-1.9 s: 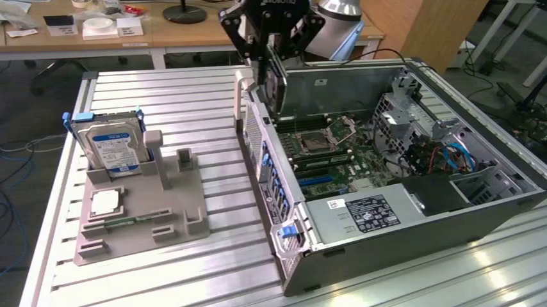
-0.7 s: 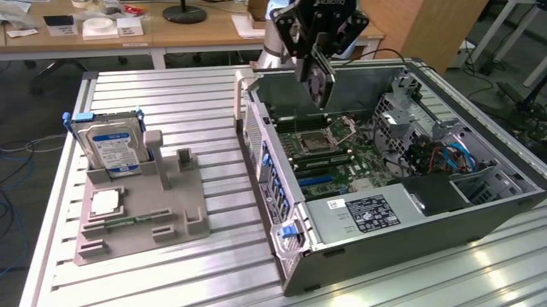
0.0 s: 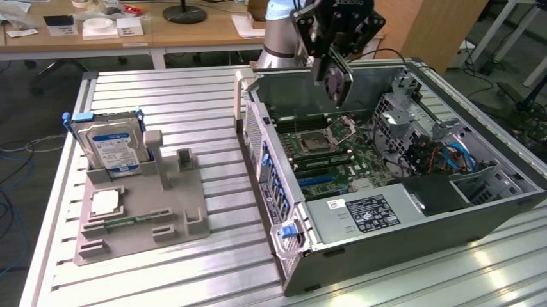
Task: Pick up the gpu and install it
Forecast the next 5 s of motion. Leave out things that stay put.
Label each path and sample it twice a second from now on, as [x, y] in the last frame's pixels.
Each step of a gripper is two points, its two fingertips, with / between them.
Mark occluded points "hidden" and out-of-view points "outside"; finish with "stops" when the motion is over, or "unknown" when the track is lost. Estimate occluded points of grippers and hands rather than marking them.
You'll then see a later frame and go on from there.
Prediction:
graphics card: [335, 72] [345, 72] [354, 71] [362, 71] [367, 71] [367, 71] [371, 71] [379, 70] stops
gripper: [326, 78]/[315, 79] [336, 78]/[325, 78] [348, 77]/[338, 78] [358, 76]/[348, 77] [359, 76]/[349, 77] [359, 76]/[349, 77] [365, 76]/[355, 77] [374, 76]/[364, 76] stops

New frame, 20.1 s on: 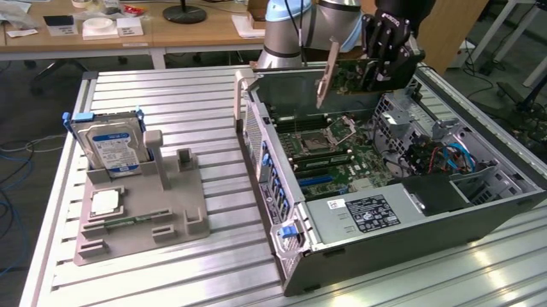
graphics card: [370, 74] [368, 78] [364, 83] [361, 87] [357, 92] [354, 97] [350, 102] [347, 107] [345, 111] [342, 116] [339, 120]
gripper: [367, 84]/[372, 91] [365, 88]/[370, 94] [359, 92]/[364, 99] [356, 96]/[361, 103] [351, 101]/[355, 107] [350, 106]/[354, 112] [347, 110]/[351, 117] [344, 114]/[348, 121] [343, 119]/[347, 125] [340, 123]/[344, 130] [338, 127]/[342, 134]

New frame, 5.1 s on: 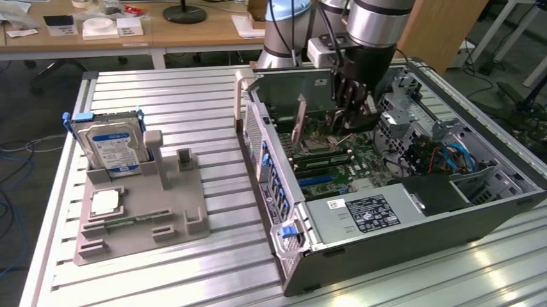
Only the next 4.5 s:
graphics card: [338, 121] [337, 124] [336, 128] [334, 131] [333, 133] [332, 137] [330, 140] [329, 143] [328, 146] [327, 148]
gripper: [338, 128]/[342, 135] [335, 131]/[339, 138] [335, 135]/[339, 142] [335, 139]/[338, 146] [334, 141]/[338, 148] [332, 144]/[336, 151] [330, 147]/[334, 154] [329, 150]/[332, 157] [328, 152]/[331, 159] [328, 155]/[332, 162]

